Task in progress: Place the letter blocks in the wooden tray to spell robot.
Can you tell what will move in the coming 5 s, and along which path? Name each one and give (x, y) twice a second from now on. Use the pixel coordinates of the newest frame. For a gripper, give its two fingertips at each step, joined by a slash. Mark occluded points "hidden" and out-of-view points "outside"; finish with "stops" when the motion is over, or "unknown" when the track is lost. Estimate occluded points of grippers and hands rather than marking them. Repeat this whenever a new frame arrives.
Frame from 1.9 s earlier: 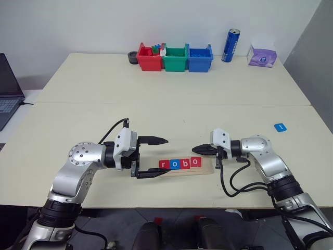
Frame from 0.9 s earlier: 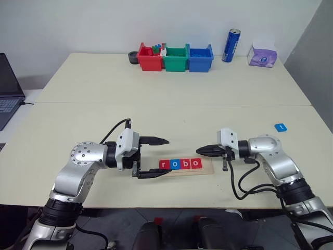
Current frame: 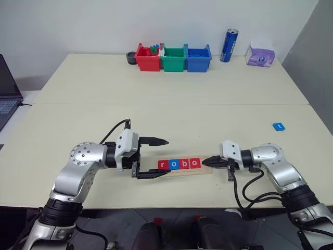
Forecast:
blue letter t block: (280, 127) (280, 127) (280, 127) (280, 127) (280, 127) (280, 127) (280, 127) (280, 127) (278, 126) (254, 143) (230, 161)
left gripper: (169, 143)/(171, 170) (169, 143)/(171, 170) (172, 142)/(175, 170) (196, 128)/(203, 155) (217, 117)/(229, 142) (233, 114)/(246, 137) (236, 113)/(250, 135) (236, 112)/(251, 134) (231, 113)/(246, 136) (203, 128)/(215, 153) (177, 143)/(187, 170)
right gripper: (202, 162)/(202, 164) (199, 161)/(199, 162) (216, 145)/(214, 151) (263, 129)/(244, 137) (286, 126)/(263, 130) (287, 122)/(267, 125) (285, 122)/(269, 125) (282, 123)/(271, 127) (279, 124)/(272, 127) (255, 141)/(249, 145) (232, 159)/(225, 163)

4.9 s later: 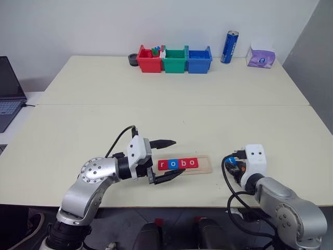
blue letter t block: (231, 161) (229, 161) (227, 161) (228, 162) (228, 162) (228, 161) (220, 157) (208, 157) (207, 163) stops
left gripper: (176, 142)/(186, 169) (180, 144)/(187, 172) (182, 146)/(188, 175) (184, 145)/(189, 175) (186, 146)/(190, 176) (187, 145)/(191, 175) (184, 145)/(187, 175) (175, 142)/(177, 171) (176, 142)/(178, 171) (179, 142)/(181, 171) (180, 142)/(181, 171)
right gripper: (232, 159)/(225, 162) (235, 150)/(222, 154) (240, 138)/(220, 143) (235, 129)/(221, 142) (230, 146)/(224, 164) (227, 153)/(226, 169) (219, 151)/(218, 163) (209, 152)/(208, 163) (206, 157)/(207, 168) stops

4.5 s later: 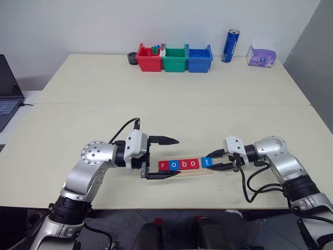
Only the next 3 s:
right gripper: (206, 156)/(207, 168) (205, 157)/(206, 168) (209, 145)/(210, 165) (210, 156)/(211, 162) (208, 160)/(209, 161) (210, 158)/(210, 159) (212, 155)/(213, 156)

